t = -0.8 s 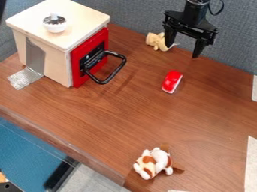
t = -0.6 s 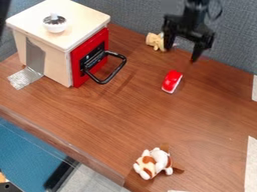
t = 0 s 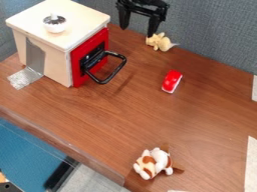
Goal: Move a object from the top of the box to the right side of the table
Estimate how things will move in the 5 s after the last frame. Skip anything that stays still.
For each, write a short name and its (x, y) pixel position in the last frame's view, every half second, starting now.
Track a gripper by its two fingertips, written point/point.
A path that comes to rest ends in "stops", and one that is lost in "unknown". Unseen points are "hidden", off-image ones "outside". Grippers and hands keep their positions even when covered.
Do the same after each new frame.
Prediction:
white toy mushroom: (55, 23) (55, 23) (55, 23) (55, 23) (55, 23) (56, 23) (84, 22) (134, 40) (177, 81) (205, 120) (211, 128)
black robot gripper: (123, 28)/(150, 37) (101, 5)/(127, 13) (73, 2)/(98, 10) (53, 9)/(77, 18) (49, 13)/(68, 21) (50, 16)/(62, 21) (79, 17)/(88, 21) (129, 35)/(138, 39) (172, 76)/(182, 80) (200, 116)/(210, 121) (206, 123)/(216, 130)

